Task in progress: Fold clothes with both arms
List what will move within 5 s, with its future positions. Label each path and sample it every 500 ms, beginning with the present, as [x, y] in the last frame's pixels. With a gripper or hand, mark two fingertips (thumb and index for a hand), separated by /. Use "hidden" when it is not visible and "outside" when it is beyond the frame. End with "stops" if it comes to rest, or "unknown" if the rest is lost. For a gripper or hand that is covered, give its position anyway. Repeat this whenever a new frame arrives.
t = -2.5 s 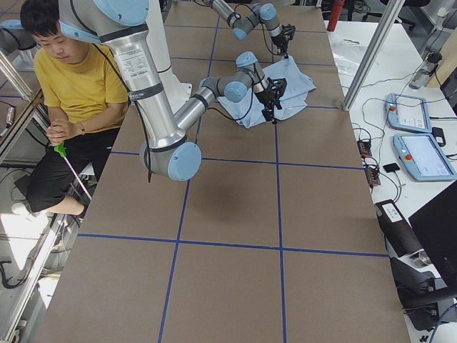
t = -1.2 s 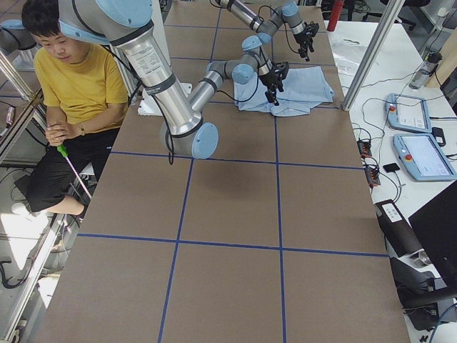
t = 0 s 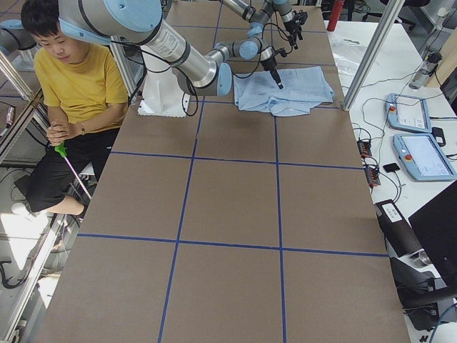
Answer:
hand on the right: [54, 122]/[47, 130] [53, 122]/[46, 130] [53, 122]/[46, 130] [53, 123]/[46, 130] [53, 124]/[46, 131] [54, 124]/[46, 131] [54, 123]/[46, 131] [54, 122]/[46, 130] [57, 108]/[50, 115] [63, 85]/[56, 91] [68, 63]/[63, 67]
robot's left gripper: [301, 41]/[296, 49] [297, 37]/[293, 45] [297, 36]/[292, 44] [297, 36]/[293, 44] [295, 36]/[291, 43] [273, 42]/[271, 47] [252, 60]/[251, 65] [240, 72]/[240, 79] [238, 74]/[238, 80] [238, 77]/[238, 80] [237, 78]/[237, 78]
robot's right gripper: [279, 85]/[282, 89] [278, 94]/[283, 96] [284, 96]/[290, 96] [289, 108]/[298, 107] [283, 103]/[291, 110] [274, 97]/[275, 109] [272, 98]/[270, 111] [271, 99]/[270, 112] [271, 100]/[270, 113] [271, 100]/[269, 113] [266, 98]/[262, 111]

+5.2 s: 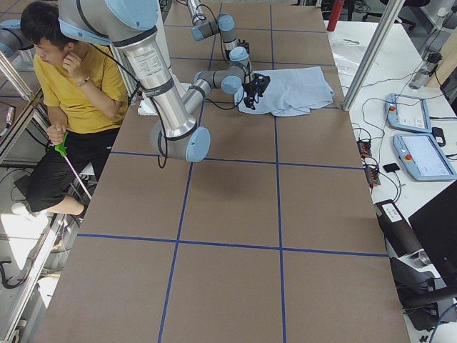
light blue shirt: [283, 91] [283, 91] [283, 91] [283, 91] [282, 91] [272, 93] [263, 95] [259, 96] [262, 96] [264, 95] [267, 95]
hand on the right: [70, 54]/[65, 58] [71, 53]/[67, 53] [72, 51]/[69, 49] [73, 51]/[69, 48] [74, 50]/[70, 47] [74, 50]/[70, 47] [74, 50]/[70, 48] [71, 54]/[67, 53] [67, 64]/[62, 64] [62, 74]/[56, 76] [56, 101]/[50, 106]
robot's left gripper: [237, 78]/[237, 78] [238, 78]/[238, 78] [238, 78]/[238, 78] [238, 78]/[238, 78] [238, 78]/[238, 78] [235, 73]/[235, 74] [222, 71]/[222, 71] [208, 68]/[208, 68] [212, 64]/[212, 64] [237, 57]/[237, 57] [262, 57]/[262, 57]
robot's right gripper: [262, 97]/[255, 109] [248, 95]/[239, 103] [243, 98]/[234, 105] [244, 98]/[235, 104] [241, 102]/[240, 102] [238, 101]/[238, 101] [223, 97]/[223, 97] [215, 90]/[215, 90] [225, 83]/[225, 83] [249, 76]/[249, 76] [275, 78]/[275, 78]

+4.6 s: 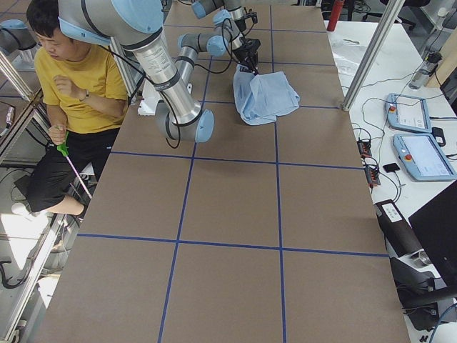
light blue shirt: [265, 95] [268, 95] [271, 95] [273, 95] stops
hand on the right: [61, 76]/[54, 79] [54, 110]/[48, 117] [56, 95]/[50, 99] [59, 74]/[53, 74] [60, 61]/[55, 59] [59, 83]/[53, 86] [57, 106]/[52, 113] [57, 117]/[51, 127] [58, 116]/[53, 127] stops
robot's left gripper: [246, 56]/[246, 56] [268, 58]/[268, 58] [285, 67]/[285, 67] [287, 69]/[287, 69] [287, 63]/[286, 69] [282, 53]/[280, 60] [282, 33]/[277, 41] [284, 3]/[277, 11] outside/[265, 2] outside outside
robot's right gripper: [257, 76]/[257, 76] [280, 79]/[280, 79] [288, 86]/[288, 86] [289, 92]/[289, 92] [293, 83]/[290, 90] [295, 74]/[289, 85] [296, 75]/[292, 85] [302, 91]/[302, 102] [285, 139]/[291, 155] [252, 190]/[256, 212] [232, 214]/[232, 239]

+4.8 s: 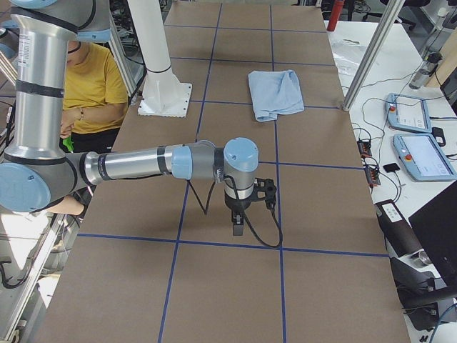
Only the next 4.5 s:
robot's right gripper: [236, 208]/[237, 232] [230, 215]/[230, 240] stops

